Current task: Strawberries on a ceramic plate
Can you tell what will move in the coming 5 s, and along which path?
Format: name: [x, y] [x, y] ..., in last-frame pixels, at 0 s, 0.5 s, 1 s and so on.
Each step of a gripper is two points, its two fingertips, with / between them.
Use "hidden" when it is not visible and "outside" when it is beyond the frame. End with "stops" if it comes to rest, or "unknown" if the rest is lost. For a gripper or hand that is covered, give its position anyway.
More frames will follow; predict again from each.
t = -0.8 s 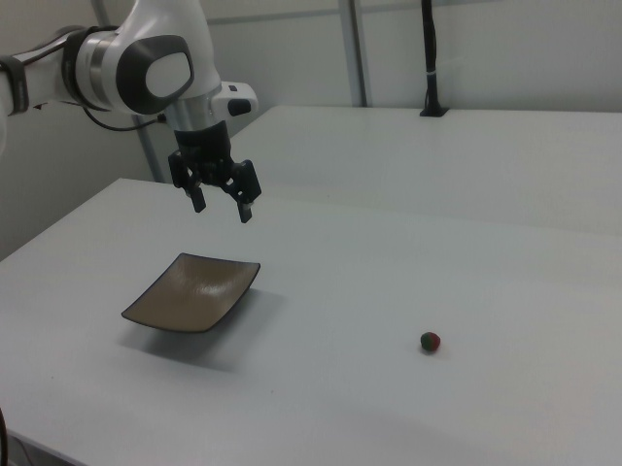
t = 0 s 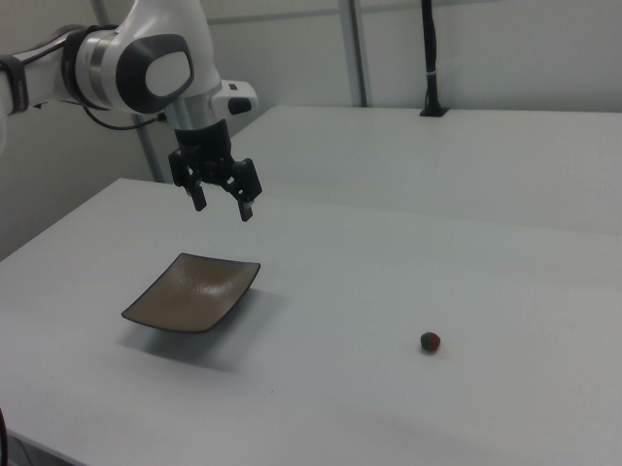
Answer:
small red strawberry: [431, 342] [431, 342] [431, 342] [431, 342] [431, 342] [431, 342] [431, 342] [431, 342] [431, 342] [414, 321] [391, 290]
gripper: [246, 218]/[205, 209] [251, 212]/[209, 203] [251, 213]/[208, 205] [277, 217]/[226, 218] [335, 236]/[283, 240] [403, 267]/[351, 271] [438, 300]/[387, 305] [451, 324]/[400, 330] [459, 337]/[412, 344] [447, 345]/[430, 348] [441, 328]/[424, 331]

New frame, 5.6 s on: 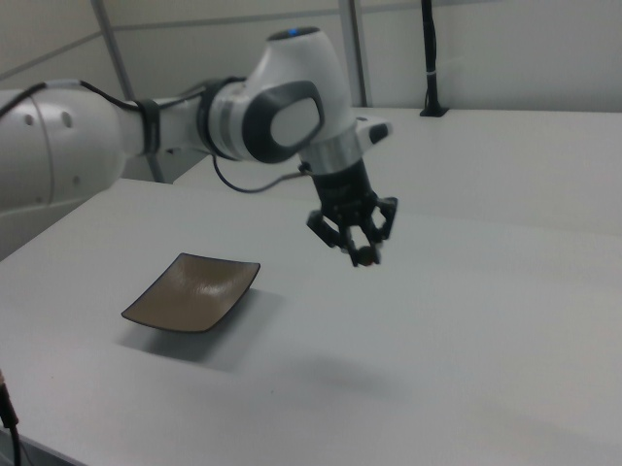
small red strawberry: [365, 256] [296, 226] [243, 224] [207, 252] [188, 276] [193, 291] [197, 296] stops
gripper: [380, 263]/[362, 265] [306, 227]/[288, 228] [242, 216]/[226, 216] [199, 256]/[185, 254] [191, 286]/[179, 284] [200, 296]/[187, 293] [213, 277]/[180, 269] [231, 224]/[197, 215] [234, 199]/[201, 189] [252, 196]/[213, 188] [259, 200]/[212, 197]

